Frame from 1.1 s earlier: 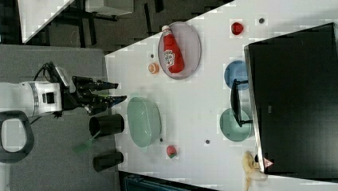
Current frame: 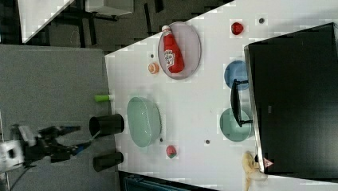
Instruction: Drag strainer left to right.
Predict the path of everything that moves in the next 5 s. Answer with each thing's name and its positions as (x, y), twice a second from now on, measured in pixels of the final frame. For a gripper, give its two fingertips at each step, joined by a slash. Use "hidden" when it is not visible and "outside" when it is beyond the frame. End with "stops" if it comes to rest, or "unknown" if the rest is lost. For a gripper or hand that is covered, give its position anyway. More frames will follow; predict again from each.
green oval strainer: (144, 122) (144, 122) (144, 122) (144, 122) (145, 122) (150, 120) (155, 119) (165, 117) (177, 116) (186, 115) (192, 116)
black robot gripper: (81, 128)/(91, 142) (105, 126)/(112, 143) (123, 122)/(128, 141) (136, 117)/(140, 137) (148, 113)/(151, 133) (154, 111)/(157, 132) (160, 108)/(163, 130) (171, 106)/(173, 129) (184, 103)/(186, 128) (195, 101)/(197, 127) (200, 101)/(204, 125)

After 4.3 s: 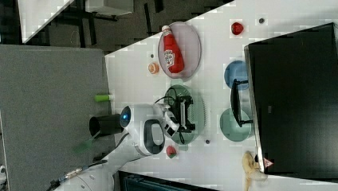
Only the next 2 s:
green oval strainer: (184, 114) (190, 115) (196, 116) stops
black robot gripper: (193, 101)/(195, 127) (198, 101)/(201, 126) (204, 101)/(208, 124) (166, 107)/(173, 132) (115, 115)/(126, 142)

